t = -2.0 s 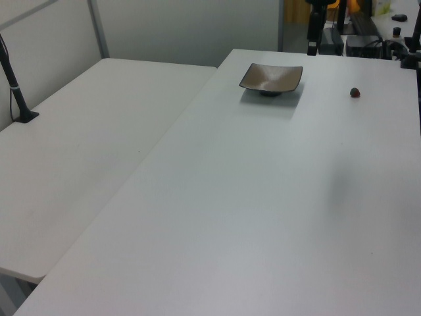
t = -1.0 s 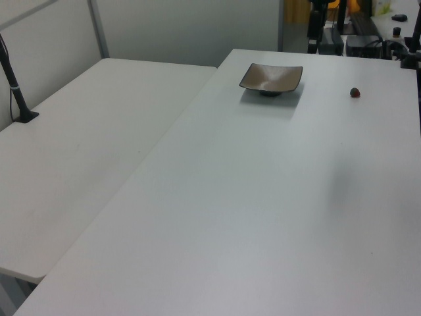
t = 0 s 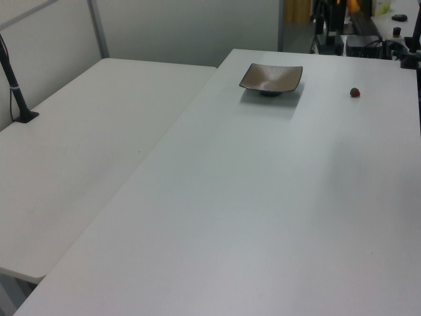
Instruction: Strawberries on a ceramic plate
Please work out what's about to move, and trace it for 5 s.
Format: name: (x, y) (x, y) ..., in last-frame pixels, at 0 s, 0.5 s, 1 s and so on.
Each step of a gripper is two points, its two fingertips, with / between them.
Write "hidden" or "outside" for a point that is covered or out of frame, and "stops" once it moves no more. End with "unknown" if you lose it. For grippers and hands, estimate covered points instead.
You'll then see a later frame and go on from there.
small red strawberry: (355, 93) (355, 93) (355, 93) (355, 93) (355, 93) (355, 93) (355, 93) (355, 93) (355, 93) (354, 92) (347, 82)
gripper: (319, 35)/(329, 45) (323, 32)/(339, 41) (331, 34)/(344, 42) (344, 35)/(352, 43) (353, 48)/(357, 58) (354, 63)/(358, 74) (355, 74)/(358, 85) (354, 80)/(358, 93) (355, 88)/(358, 99) (355, 93)/(356, 97) (349, 82)/(350, 87)

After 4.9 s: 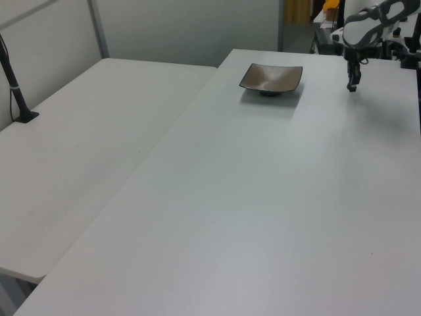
small red strawberry: (351, 87) (337, 69) (317, 59) (291, 66) (276, 74) (276, 80) (278, 84) stops
gripper: (352, 88)/(353, 92) (338, 69)/(338, 74) (318, 60)/(317, 63) (290, 67)/(287, 70) (277, 73)/(273, 77) (274, 79)/(269, 83) (276, 70)/(264, 80) (277, 59)/(267, 68) (310, 37)/(303, 42) (344, 16)/(341, 19) (338, 21)/(337, 28)

